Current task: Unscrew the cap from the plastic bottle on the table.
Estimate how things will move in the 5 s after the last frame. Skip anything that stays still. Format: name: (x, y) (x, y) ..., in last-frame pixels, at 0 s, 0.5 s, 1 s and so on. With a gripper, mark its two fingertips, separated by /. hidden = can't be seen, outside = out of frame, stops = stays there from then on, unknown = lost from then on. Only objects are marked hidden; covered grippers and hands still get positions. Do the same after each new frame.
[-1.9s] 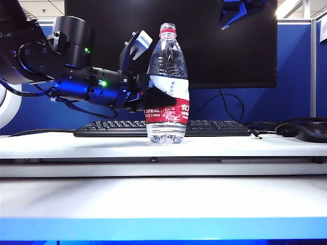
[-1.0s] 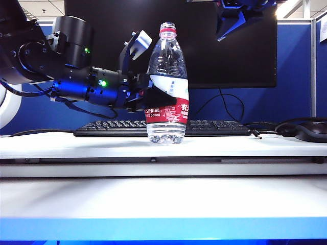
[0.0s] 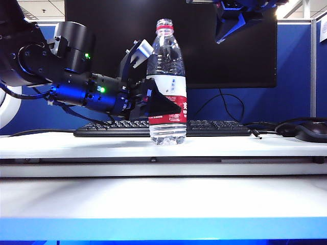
robot's left gripper: (166, 111)/(182, 108) (166, 111)/(186, 106) (152, 106)/(169, 98) (153, 93)/(164, 79) (141, 91)/(153, 77) (108, 45)/(117, 31) outside outside outside outside outside
robot's right gripper: (216, 37)/(218, 37) (216, 37)/(218, 38) (218, 37)/(220, 37) (220, 30)/(222, 30) (226, 16)/(228, 17) outside outside outside outside outside outside

